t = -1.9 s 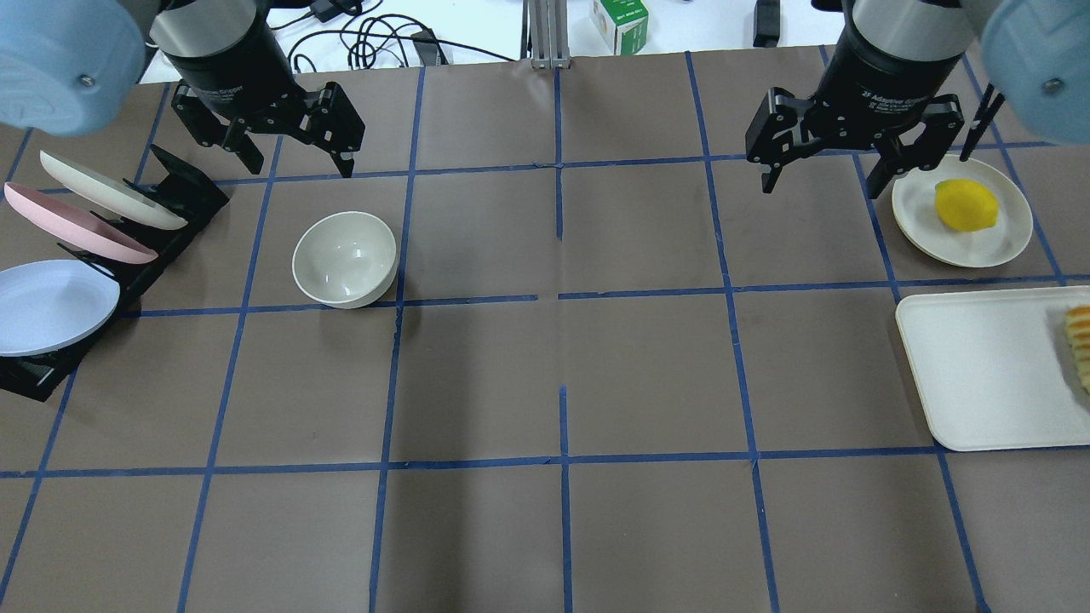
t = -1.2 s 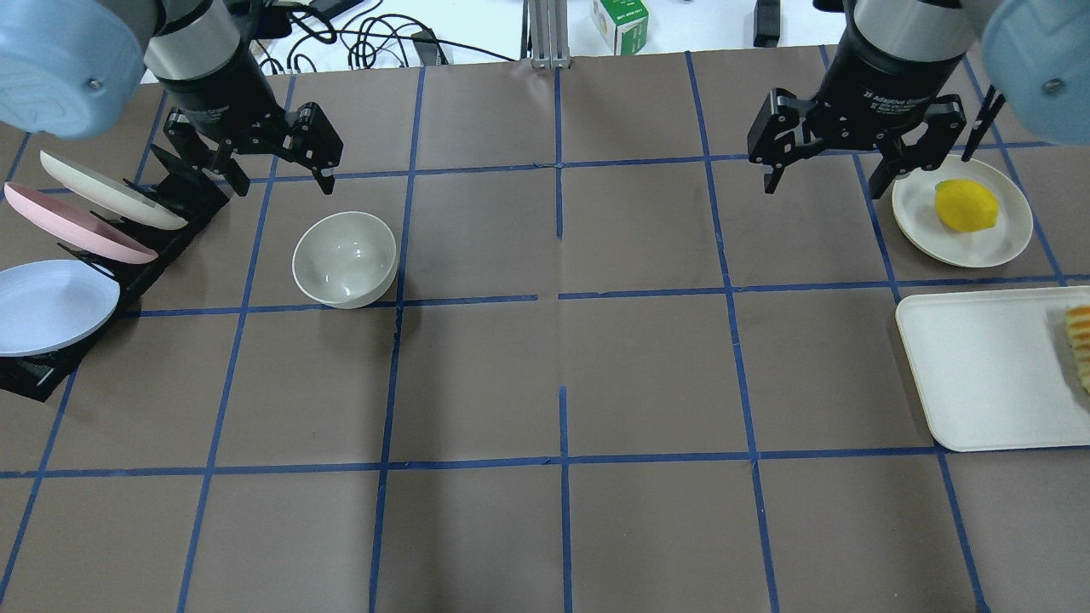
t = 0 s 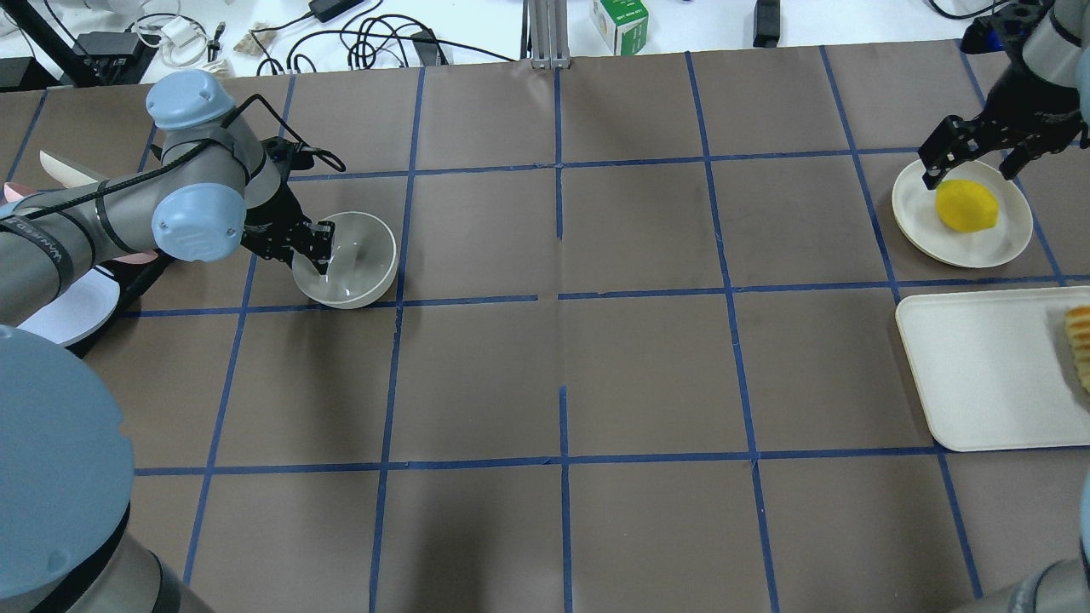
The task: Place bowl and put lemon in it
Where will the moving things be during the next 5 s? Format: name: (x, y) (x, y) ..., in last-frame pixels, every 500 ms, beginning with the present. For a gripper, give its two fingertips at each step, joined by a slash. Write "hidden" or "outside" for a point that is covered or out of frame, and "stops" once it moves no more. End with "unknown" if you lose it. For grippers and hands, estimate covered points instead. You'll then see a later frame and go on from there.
white bowl: (344, 259) (367, 255) (456, 245) (541, 248) (558, 262) (554, 268) stops
yellow lemon: (966, 204) (966, 204) (966, 204) (966, 204) (979, 192) (936, 172) (804, 168) (662, 205) (586, 237) (553, 267) (551, 277)
robot's left gripper: (295, 268)/(326, 268) (313, 261)/(313, 261) (401, 255)/(401, 255) (493, 264)/(493, 264) (510, 275)/(510, 275) (481, 252)/(517, 245) (370, 201)/(432, 194) (289, 170)/(364, 170) stops
robot's right gripper: (929, 181)/(1002, 173) (961, 194)/(1020, 174) (952, 206)/(1007, 187) (944, 217)/(992, 200) (961, 205)/(997, 192) (924, 175)/(967, 165) (772, 172)/(820, 169) (633, 210)/(680, 209) (558, 238)/(601, 237) (533, 269)/(574, 269) (533, 280)/(572, 279)

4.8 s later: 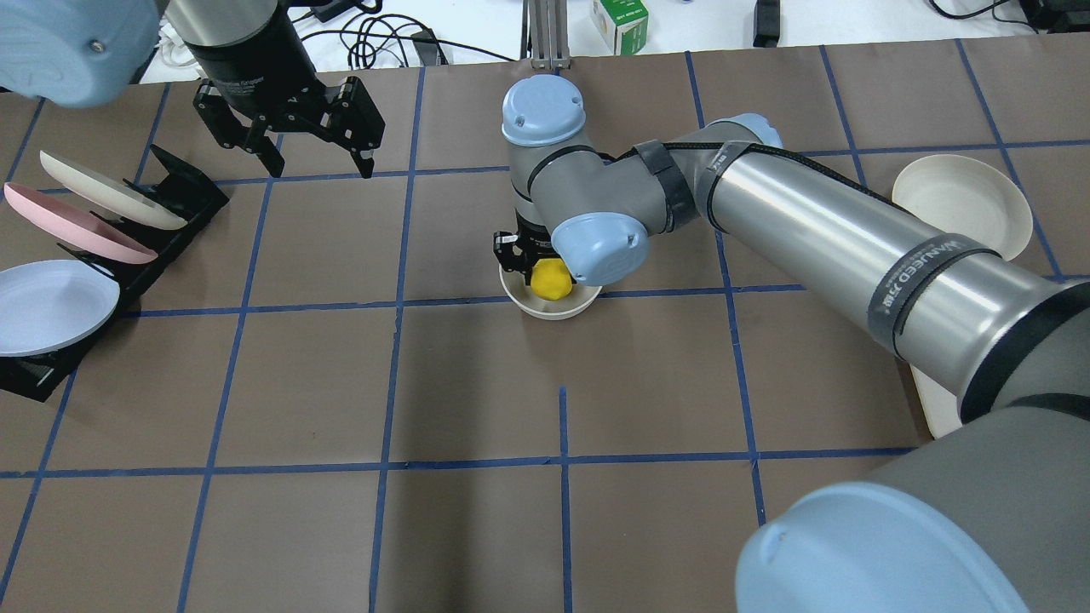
robot's right gripper: (533, 278)/(573, 278) (533, 282)/(572, 282) (530, 278)/(584, 277) (556, 235)/(621, 237) (674, 172)/(752, 187) (716, 177)/(803, 192) (735, 180)/(823, 191) (746, 184)/(836, 194) stops

